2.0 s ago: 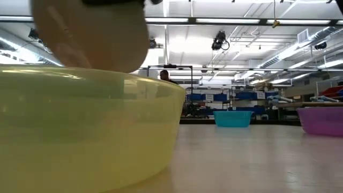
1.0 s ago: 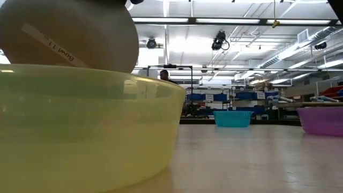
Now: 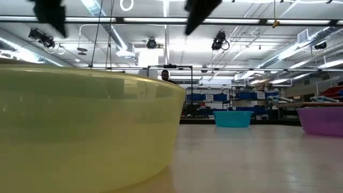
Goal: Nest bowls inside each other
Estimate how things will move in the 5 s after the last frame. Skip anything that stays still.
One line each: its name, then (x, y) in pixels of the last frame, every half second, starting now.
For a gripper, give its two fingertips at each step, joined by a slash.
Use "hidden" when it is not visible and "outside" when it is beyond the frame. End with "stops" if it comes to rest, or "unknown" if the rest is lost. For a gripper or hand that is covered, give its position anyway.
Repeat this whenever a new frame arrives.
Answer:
blue-gray bowl: hidden hidden hidden hidden hidden hidden (65, 68) (75, 52) (56, 51) (34, 44) (28, 45)
robot's left gripper: (66, 37)/(66, 33) (23, 53)/(16, 50) (41, 60)/(31, 60) (39, 81)/(23, 81) (38, 95)/(22, 96) (32, 108)/(20, 111) (38, 101)/(38, 102) (77, 40)/(77, 40) (24, 55)/(21, 53) outside outside
robot's right gripper: (187, 31)/(185, 34) (244, 38)/(242, 42) (248, 47)/(245, 52) (247, 45)/(244, 51) (247, 45)/(244, 51) (247, 45)/(244, 51) (244, 44)/(241, 49) (243, 45)/(240, 50) (242, 44)/(240, 49) stops

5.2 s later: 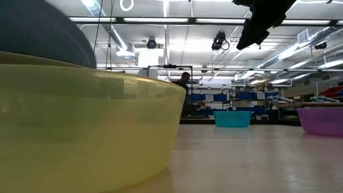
blue-gray bowl: (26, 46) (29, 79) (29, 79) hidden hidden hidden hidden hidden hidden hidden hidden
translucent teal bowl: (233, 119) (233, 119) (233, 119) (233, 119) (233, 119) (231, 119) (229, 118) (223, 113) (166, 47) (119, 47) hidden
robot's left gripper: outside outside outside (34, 107)/(32, 109) outside outside outside outside outside outside outside
robot's right gripper: (241, 42)/(238, 48) (241, 42)/(238, 48) (241, 42)/(238, 48) (238, 41)/(236, 46) (226, 51)/(227, 53) (220, 99)/(223, 98) (217, 119)/(221, 118) (218, 125)/(218, 125) (153, 36)/(153, 36) (102, 47)/(102, 47) (101, 39)/(105, 45)

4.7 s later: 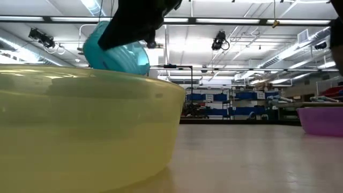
translucent purple bowl: (327, 121) (327, 121) (327, 121) (327, 121) (327, 121) (327, 121) (253, 96) (179, 70) (117, 53) hidden hidden
robot's left gripper: outside (108, 0)/outside outside outside outside outside outside outside outside (104, 2)/outside (104, 2)/outside
robot's right gripper: (100, 46)/(101, 48) (104, 42)/(108, 48) (204, 64)/(203, 65) (292, 73)/(290, 78) (339, 90)/(333, 97) outside/(334, 127) (309, 114)/(309, 114) (172, 44)/(172, 44) (109, 61)/(109, 61) (103, 59)/(104, 61) (104, 56)/(106, 59)

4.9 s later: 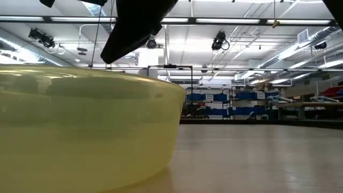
translucent yellow bowl: (80, 128) (80, 128) (80, 128) (80, 128) (80, 128) (80, 128) (80, 128) (106, 65) (125, 10) (98, 46) (103, 68)
robot's left gripper: (104, 2)/outside (88, 16)/(88, 11) outside (29, 32)/(36, 20) (56, 32)/(66, 19) (17, 89)/(37, 68) (8, 121)/(28, 105) (46, 134)/(48, 131) (110, 24)/(111, 24) (87, 54)/(88, 54) (95, 72)/(97, 71)
robot's right gripper: (103, 59)/(105, 61) (157, 22)/(158, 23) (244, 21)/(243, 23) (272, 30)/(271, 32) (277, 45)/(275, 47) (275, 43)/(273, 45) (275, 43)/(273, 45) (274, 43)/(272, 45) (269, 39)/(267, 41) (261, 31)/(259, 34) (255, 45)/(254, 46)

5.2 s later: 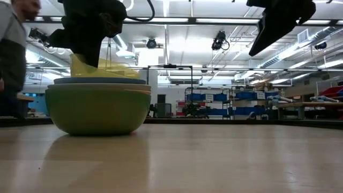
beige bowl: (99, 104) (99, 104) (99, 104) (105, 104) (111, 103) (112, 103) (112, 103) (113, 103) stops
blue-gray bowl: (100, 96) (100, 96) (100, 96) (107, 96) (115, 95) stops
green bowl: (98, 112) (98, 112) (98, 112) (104, 112) (110, 112) (111, 112) (111, 112) (112, 112) stops
translucent yellow bowl: (104, 72) (103, 72) (101, 75) (111, 73) (121, 72) (114, 72) (109, 77) hidden hidden hidden hidden
robot's left gripper: (92, 72)/(96, 70) (90, 72)/(94, 70) (89, 72)/(97, 69) (90, 71)/(99, 65) (102, 66)/(110, 58) (101, 66)/(110, 58) (100, 68)/(113, 55) (98, 62)/(113, 42) (95, 63)/(111, 44) (105, 65)/(121, 50) (128, 27)/(139, 11)
robot's right gripper: (252, 53)/(251, 54) (245, 55)/(244, 56) (245, 55)/(244, 56) (245, 55)/(244, 56) (244, 56)/(242, 56) (243, 56)/(242, 56) (243, 56)/(242, 56) (243, 55)/(241, 56) (240, 55)/(239, 56) (203, 26)/(204, 29) (174, 55)/(176, 57)

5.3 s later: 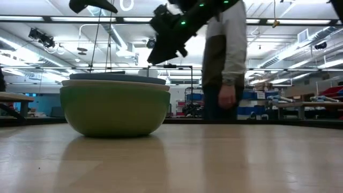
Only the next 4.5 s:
translucent pink bowl: hidden hidden hidden hidden hidden hidden hidden (123, 58) (126, 43) (121, 73)
robot's left gripper: (118, 12)/outside (116, 10)/outside (113, 15)/(121, 1) (113, 15)/(121, 1) (113, 15)/(121, 1) (112, 16)/(120, 2) (111, 17)/(119, 3) (111, 17)/(119, 3) (111, 16)/(119, 2) (110, 15)/(118, 0)
robot's right gripper: (149, 62)/(152, 64) (126, 79)/(130, 82) (130, 90)/(138, 93) (131, 95)/(140, 99) (127, 113)/(137, 117) (131, 117)/(136, 119) (130, 107)/(130, 107) (128, 65)/(128, 65) (134, 49)/(134, 49) (130, 63)/(132, 65)

